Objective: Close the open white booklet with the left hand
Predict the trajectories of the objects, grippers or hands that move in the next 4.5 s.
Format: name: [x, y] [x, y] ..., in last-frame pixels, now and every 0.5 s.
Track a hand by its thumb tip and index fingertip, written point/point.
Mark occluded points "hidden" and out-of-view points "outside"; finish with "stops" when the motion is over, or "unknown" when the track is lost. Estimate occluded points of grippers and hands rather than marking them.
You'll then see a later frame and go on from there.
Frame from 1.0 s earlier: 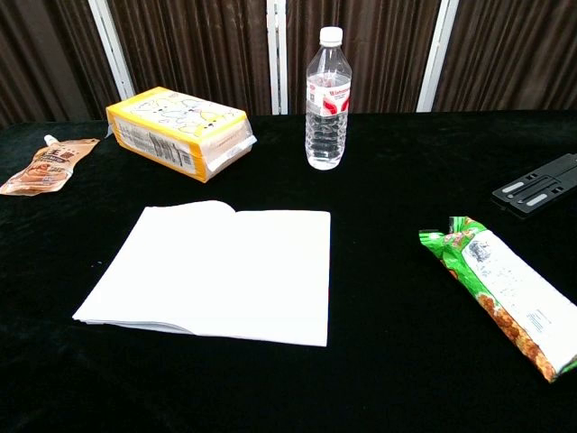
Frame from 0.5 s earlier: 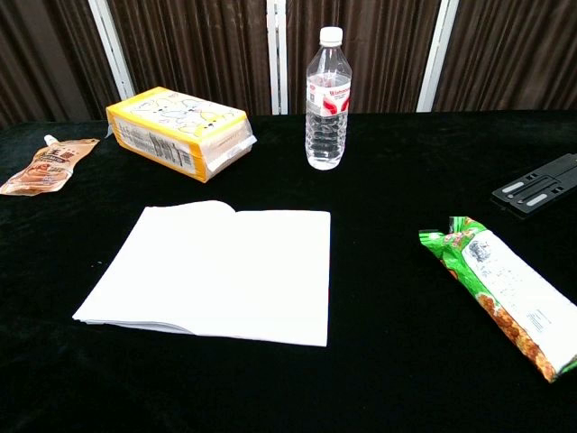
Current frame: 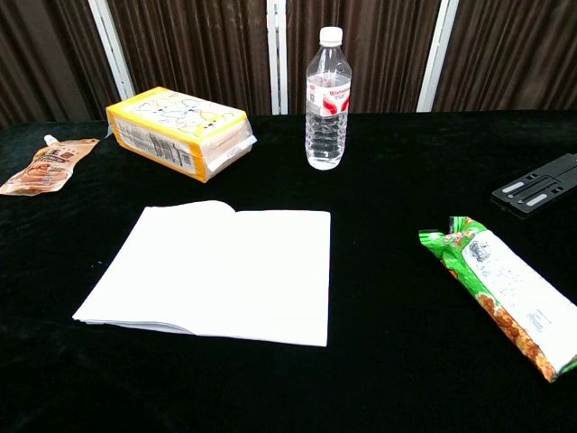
white booklet: [216, 273] [216, 273] [216, 273] [216, 273] [216, 273] [217, 270] [220, 257] [234, 248] [258, 264] [269, 273]
left robot hand: outside [0, 284]/[42, 182] [71, 316]/[125, 215] [95, 325]/[149, 230] [107, 327]/[159, 239] [115, 310]/[164, 231] [124, 277]/[173, 199] [164, 255]/[210, 159] [195, 248]/[240, 146] [163, 250]/[205, 145]

